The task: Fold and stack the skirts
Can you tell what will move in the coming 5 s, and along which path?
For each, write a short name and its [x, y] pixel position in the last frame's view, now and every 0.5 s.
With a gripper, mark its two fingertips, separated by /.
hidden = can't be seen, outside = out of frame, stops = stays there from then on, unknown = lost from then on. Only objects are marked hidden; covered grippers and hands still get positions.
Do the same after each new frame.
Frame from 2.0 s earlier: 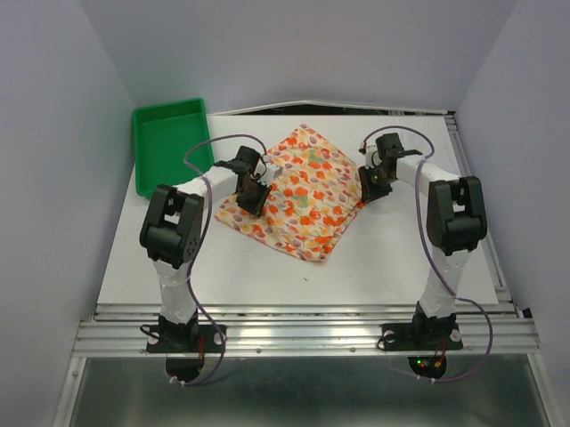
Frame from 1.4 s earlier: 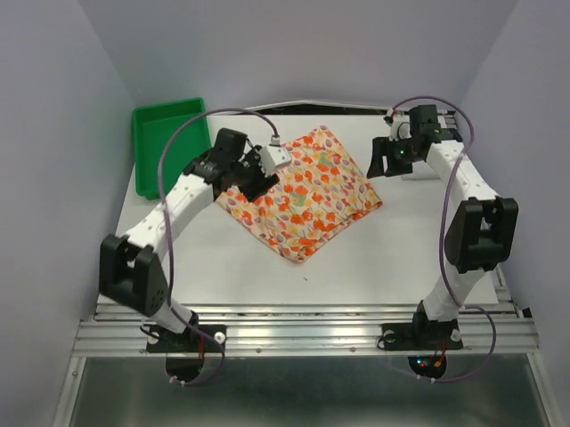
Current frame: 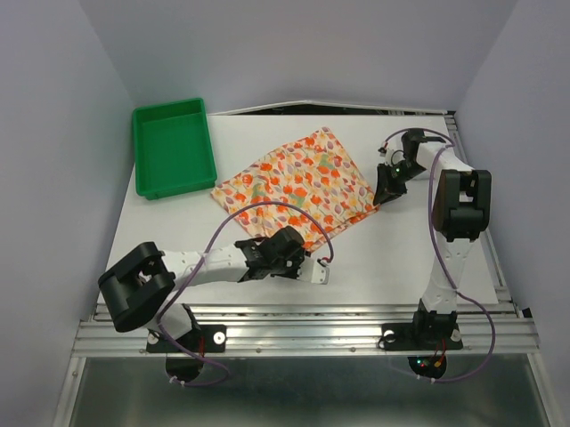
orange floral skirt: [297, 190] [294, 196] [294, 200] [297, 202] [301, 204] [302, 204] [305, 211] [309, 221] [307, 224] [303, 227] [300, 230]
robot's left gripper: [292, 258]/[291, 265] [281, 270]/[281, 270] [311, 268]/[309, 282] [290, 204]/[295, 212] [245, 197]/[251, 201] [235, 202]/[240, 206] [248, 246]/[251, 250] [258, 201]/[265, 210] [263, 163]/[270, 169] [262, 166]/[268, 171] [257, 172]/[262, 178]
robot's right gripper: [375, 205]/[376, 205] [375, 208]/[375, 208] [381, 209]/[381, 209] [363, 165]/[384, 158] [331, 204]/[343, 197] [339, 225]/[355, 217] [343, 215]/[360, 205] [336, 212]/[349, 204] [331, 224]/[342, 215] [325, 237]/[333, 225] [336, 241]/[341, 225]

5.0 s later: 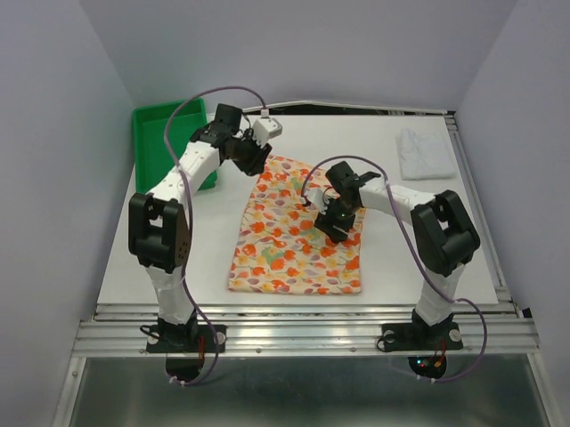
orange floral skirt: [300, 230] [301, 229] [302, 229] [303, 229] [306, 227] [305, 228] [309, 226] stops
robot's left gripper: [258, 164]/[264, 171] [276, 147]/[282, 154] [280, 150]/[287, 158] [272, 149]/[280, 156] [276, 160]/[276, 161] [274, 162]/[274, 162] [273, 159]/[273, 159] [273, 160]/[273, 160] [273, 160]/[273, 160] [270, 150]/[274, 156] [270, 142]/[276, 150]
robot's right gripper: [336, 241]/[341, 225] [353, 181]/[365, 171] [359, 193]/[370, 187] [358, 190]/[369, 184] [358, 184]/[366, 179] [360, 182]/[364, 180] [355, 179]/[367, 172] [357, 170]/[368, 163] [361, 174]/[366, 170] [363, 174]/[363, 174] [363, 174]/[363, 174]

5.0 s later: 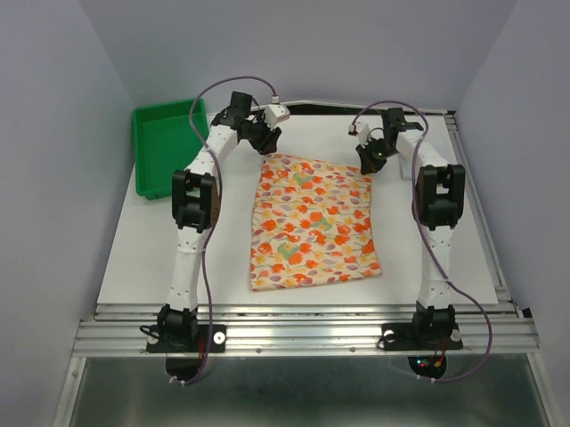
orange floral skirt: [313, 224] [313, 224] [313, 224] [297, 190] [293, 214] [293, 225] [293, 225] [293, 225] [295, 224] [301, 210] [301, 212]
robot's left gripper: [270, 142]/[276, 151] [271, 160]/[273, 163] [270, 159]/[270, 159] [259, 127]/[259, 127] [242, 179]/[242, 179] [240, 208]/[240, 208] [237, 202]/[243, 214] [241, 210]/[247, 222] [254, 220]/[259, 227] [266, 214]/[272, 220] [287, 190]/[295, 198]
robot's right gripper: [362, 174]/[362, 174] [361, 175]/[361, 175] [361, 173]/[361, 173] [364, 146]/[364, 146] [344, 197]/[344, 197] [344, 208]/[344, 208] [341, 219]/[349, 202] [333, 225]/[340, 218] [339, 232]/[346, 228] [338, 190]/[347, 186] [342, 197]/[344, 198]

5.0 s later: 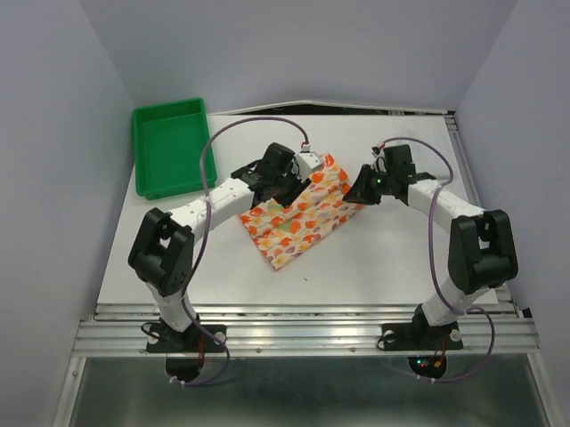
robot's left gripper: [287, 190]/[295, 198] [310, 183]/[318, 191] [310, 198]/[316, 206] [314, 198]/[314, 198] [322, 217]/[322, 217] [331, 219]/[331, 219] [328, 224]/[328, 224] [329, 224]/[329, 224] [328, 225]/[328, 225] [330, 223]/[330, 223] [335, 226]/[335, 226]
robot's right gripper: [342, 198]/[344, 198] [340, 210]/[341, 210] [342, 214]/[342, 214] [342, 214]/[342, 214] [342, 214]/[342, 214] [341, 214]/[342, 214] [349, 217]/[350, 219] [346, 218]/[347, 219] stops

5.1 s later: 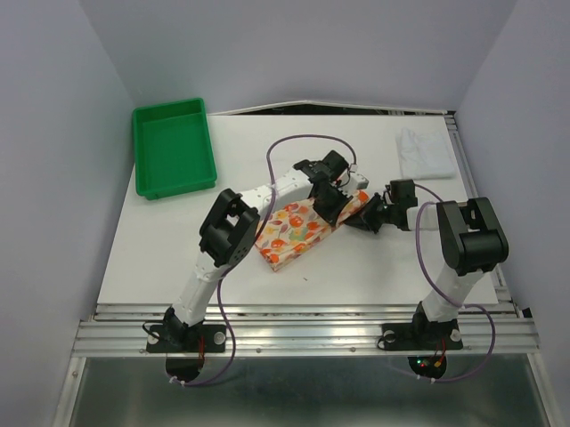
orange floral skirt: [303, 220] [302, 219] [300, 216] [297, 220] [300, 219] [318, 205] [318, 205] [315, 208] [311, 212] [312, 216] [313, 217]
robot's left gripper: [334, 225]/[334, 225] [328, 220]/[335, 227] [302, 181]/[311, 190] [236, 211]/[244, 214] [228, 224]/[232, 226] [275, 167]/[280, 170] [242, 144]/[251, 148] [245, 209]/[247, 210] [266, 207]/[267, 208] [267, 205]/[269, 205] [282, 193]/[282, 193]
robot's right gripper: [345, 221]/[345, 221] [347, 220]/[347, 220] [350, 154]/[354, 155] [342, 187]/[355, 193] [343, 226]/[356, 237] [378, 184]/[399, 187] [366, 186]/[382, 192] [354, 220]/[366, 228] [325, 248]/[337, 256] [339, 219]/[353, 215] [343, 220]/[355, 204]

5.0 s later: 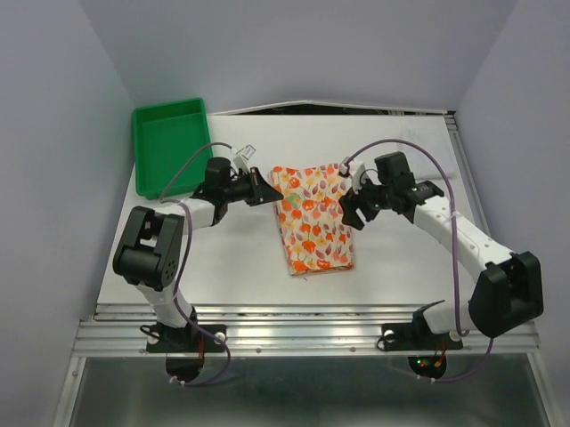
orange floral skirt: [313, 217] [313, 217] [313, 217] [313, 217] [312, 218] [309, 221] [308, 219] [310, 212] [311, 206] [309, 200] [307, 197]
robot's left gripper: [283, 195]/[283, 195] [286, 202]/[286, 202] [285, 206]/[285, 206] [286, 205]/[286, 205] [286, 205]/[286, 205] [284, 219]/[284, 219] [284, 220]/[284, 220] [283, 220]/[283, 220] [284, 218]/[284, 218] [284, 217]/[284, 217] [277, 212]/[277, 212]
robot's right gripper: [342, 222]/[354, 205] [343, 235]/[352, 214] [330, 267]/[331, 244] [328, 269]/[328, 249] [320, 257]/[320, 257] [313, 267]/[313, 267] [314, 228]/[314, 228] [317, 209]/[317, 209] [317, 188]/[317, 188] stops

